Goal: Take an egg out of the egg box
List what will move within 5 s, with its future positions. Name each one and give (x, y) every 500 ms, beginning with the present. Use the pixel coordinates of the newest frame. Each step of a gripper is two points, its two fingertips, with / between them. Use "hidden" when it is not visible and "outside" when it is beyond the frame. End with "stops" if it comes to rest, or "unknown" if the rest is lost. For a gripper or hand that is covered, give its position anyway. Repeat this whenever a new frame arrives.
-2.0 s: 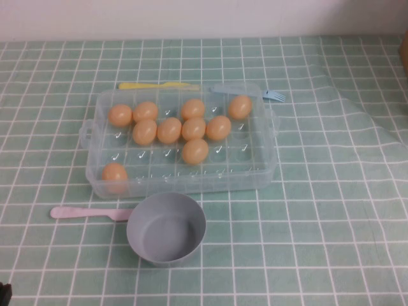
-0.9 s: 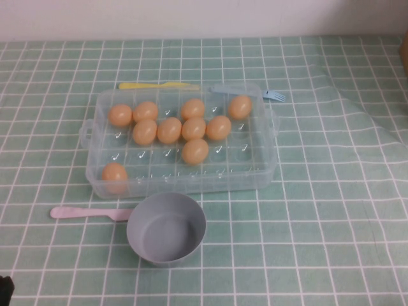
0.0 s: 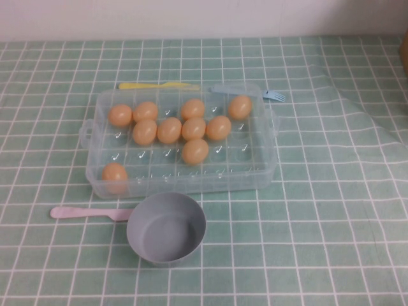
robot's left gripper: outside (44, 208)/(44, 208) (95, 125)/(95, 125) (158, 134)/(158, 134) (145, 143)/(145, 143) (133, 140)/(147, 148) (120, 142)/(148, 150) (111, 153)/(140, 161) (106, 165)/(134, 174) (104, 171)/(131, 178) (107, 178)/(133, 185)

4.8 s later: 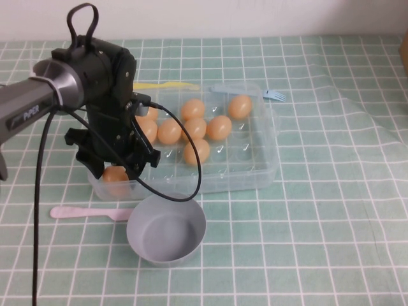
brown egg: (116, 179) (117, 178) (129, 151) (141, 187) (151, 232) (158, 231) (155, 232) (152, 233) (150, 234) stops
robot's left gripper: (104, 176)/(131, 183) (109, 177)/(132, 183) (109, 135)/(133, 142) (124, 197)/(149, 212) (146, 222)/(168, 235) (148, 221)/(172, 235) (154, 198)/(180, 211) (115, 168)/(115, 168) (84, 211)/(84, 211) (63, 214)/(63, 214) outside

